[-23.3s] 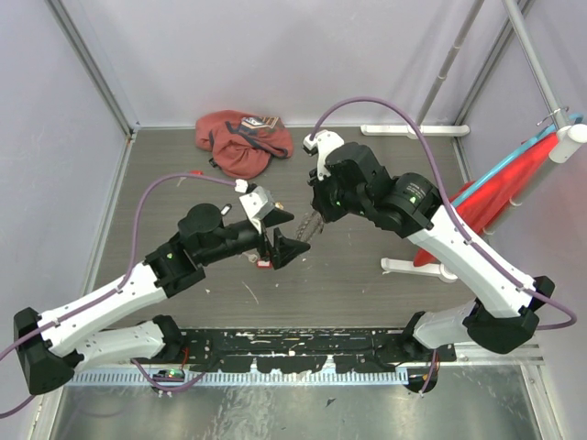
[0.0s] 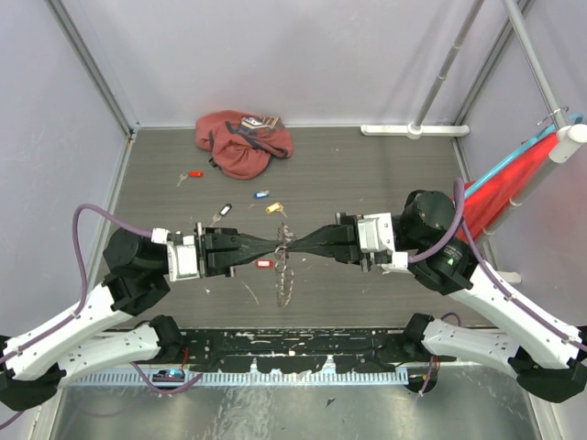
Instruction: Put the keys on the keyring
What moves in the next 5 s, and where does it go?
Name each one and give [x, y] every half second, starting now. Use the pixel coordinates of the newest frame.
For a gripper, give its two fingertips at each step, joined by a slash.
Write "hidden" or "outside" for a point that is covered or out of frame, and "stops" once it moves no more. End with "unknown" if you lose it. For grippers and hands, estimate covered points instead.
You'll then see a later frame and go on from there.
metal keyring holder with many rings: [284, 265] [296, 264] [306, 266] [314, 270] [307, 264] [297, 256] [296, 258] [296, 260] [292, 261] [269, 260] [254, 264]
robot's left gripper: [283, 244]/[283, 244] [285, 243]/[285, 254] [294, 239]/[295, 253] [299, 240]/[300, 252] [294, 229]/[296, 241] [289, 228]/[290, 240] [292, 229]/[293, 240] [295, 236]/[295, 236] [294, 240]/[294, 240] [265, 240]/[265, 240] [250, 244]/[250, 244]
robot's right gripper: [287, 246]/[287, 246] [294, 246]/[294, 246] [310, 248]/[310, 248] [316, 253]/[316, 253] [312, 252]/[312, 252] [304, 238]/[304, 238] [302, 239]/[302, 239] [300, 239]/[300, 239] [305, 243]/[305, 227] [322, 215]/[332, 199] [287, 238]/[301, 233]

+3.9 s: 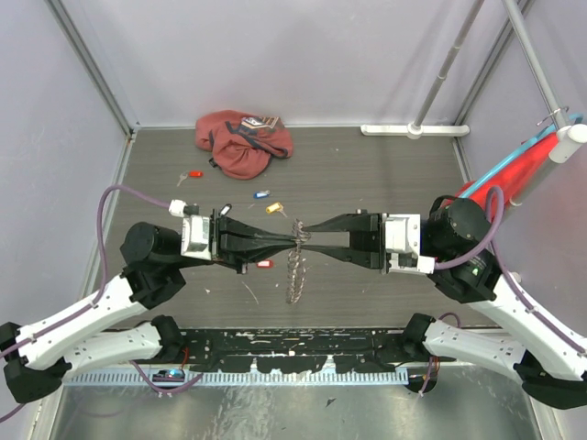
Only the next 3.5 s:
metal keyring holder with many rings: [295, 261] [272, 259] [256, 264] [246, 263] [245, 260] [245, 261] [242, 263] [240, 263]
robot's left gripper: [295, 239]/[295, 239] [270, 238]/[270, 238] [251, 244]/[251, 244] [240, 244]/[240, 244] [234, 243]/[234, 243] stops
robot's right gripper: [302, 243]/[302, 229] [323, 218]/[332, 199] [289, 233]/[303, 228] [268, 245]/[279, 245] [250, 252]/[259, 250] [251, 255]/[260, 252] [250, 259]/[259, 256] [250, 261]/[258, 258]

